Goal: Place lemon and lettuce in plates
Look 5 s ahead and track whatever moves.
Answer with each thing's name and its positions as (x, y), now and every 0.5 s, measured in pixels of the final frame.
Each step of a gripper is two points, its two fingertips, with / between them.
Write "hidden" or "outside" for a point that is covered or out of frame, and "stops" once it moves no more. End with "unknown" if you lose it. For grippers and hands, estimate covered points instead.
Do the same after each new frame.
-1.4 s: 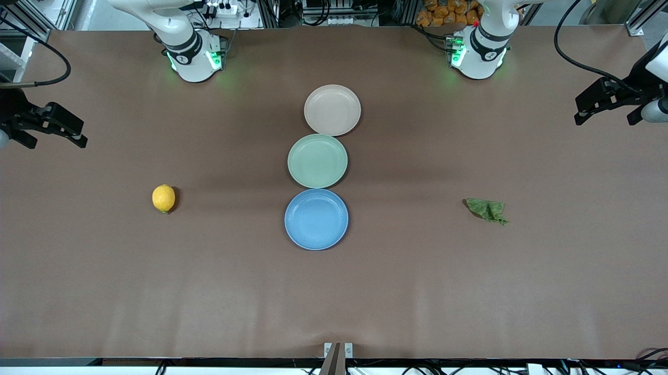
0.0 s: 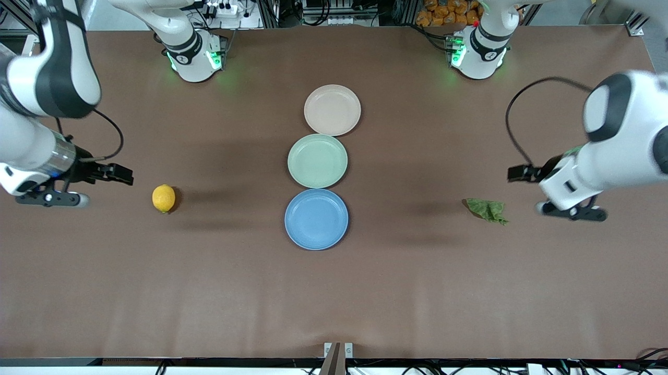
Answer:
yellow lemon: (164, 198) (164, 198) (164, 198) (164, 199) (162, 199) (159, 201) (165, 210) (198, 220) (246, 227) (280, 231) (299, 229)
green lettuce leaf: (486, 210) (486, 210) (486, 210) (486, 210) (489, 210) (496, 212) (503, 207) (467, 175) (409, 140) (368, 120) (346, 113)
robot's left gripper: (511, 179)/(547, 183) (486, 196)/(516, 199) (473, 196)/(500, 198) (474, 201)/(502, 205) (476, 205)/(498, 210) (488, 210)/(492, 211) (496, 205)/(497, 206) (462, 169)/(464, 170) (400, 135)/(402, 135) (359, 114)/(360, 114) (339, 109)/(341, 109)
robot's right gripper: (96, 180)/(130, 181) (125, 190)/(155, 192) (140, 192)/(168, 193) (143, 195)/(170, 196) (146, 195)/(172, 196) (151, 196)/(169, 196) (154, 204)/(173, 204) (188, 213)/(208, 215) (239, 217)/(258, 222) (275, 223)/(293, 230) (294, 220)/(311, 229)

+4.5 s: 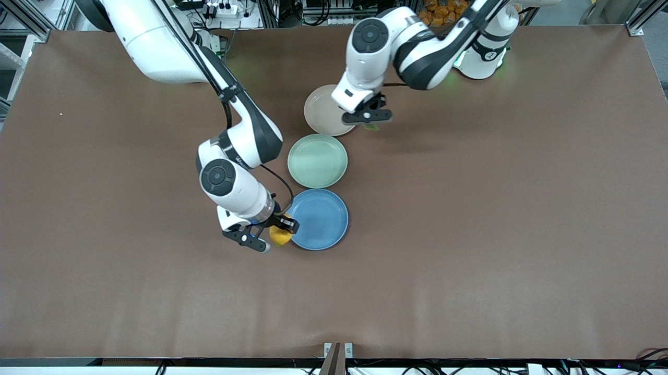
yellow lemon: (281, 231) (300, 229) (306, 226) (311, 223) stops
green lettuce leaf: (366, 120) (345, 112) (341, 111) stops
robot's left gripper: (358, 114)/(359, 114) (339, 109)/(340, 108) (337, 101)/(338, 101) (319, 109)/(336, 104) (324, 126)/(352, 120) (369, 138)/(402, 130) (417, 155)/(455, 149) (488, 157)/(529, 156) (547, 141)/(592, 141) (578, 132)/(624, 135) (586, 125)/(634, 128)
robot's right gripper: (276, 223)/(294, 230) (294, 220)/(311, 229) (300, 215)/(317, 225) (296, 215)/(319, 228) (229, 225)/(257, 236) (139, 216)/(174, 220) (75, 178)/(115, 179) (49, 154)/(92, 154) (34, 140)/(80, 140) (28, 143)/(78, 141) (28, 149)/(78, 146)

